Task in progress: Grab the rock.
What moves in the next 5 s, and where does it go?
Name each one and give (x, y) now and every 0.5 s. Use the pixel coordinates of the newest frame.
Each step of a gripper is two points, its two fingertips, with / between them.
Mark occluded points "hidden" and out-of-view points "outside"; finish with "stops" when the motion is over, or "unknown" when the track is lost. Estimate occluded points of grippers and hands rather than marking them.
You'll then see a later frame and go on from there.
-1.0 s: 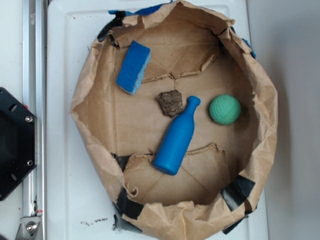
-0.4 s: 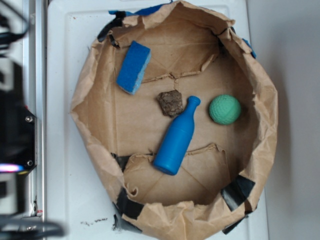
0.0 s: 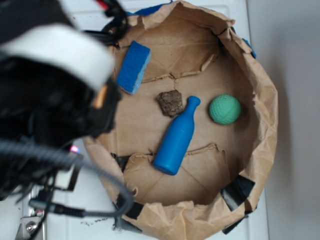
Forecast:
robot's right gripper: (93, 84)/(76, 156) (166, 80)/(137, 143) (185, 89)/(154, 137) (180, 83)/(154, 121) (179, 80)/(155, 118) (179, 80)/(155, 118) (181, 81)/(158, 118) (180, 84)/(159, 118) (183, 83)/(163, 117) (183, 86)/(168, 113) (182, 86)/(168, 112)

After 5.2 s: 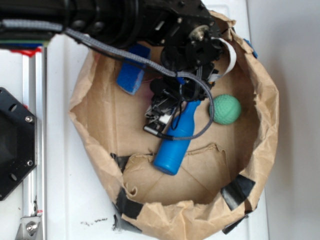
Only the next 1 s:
brown rock: (172, 102) hidden (181, 71)
robot's right gripper: (179, 86)/(165, 113) (178, 65)/(170, 99) (182, 57)/(189, 96)

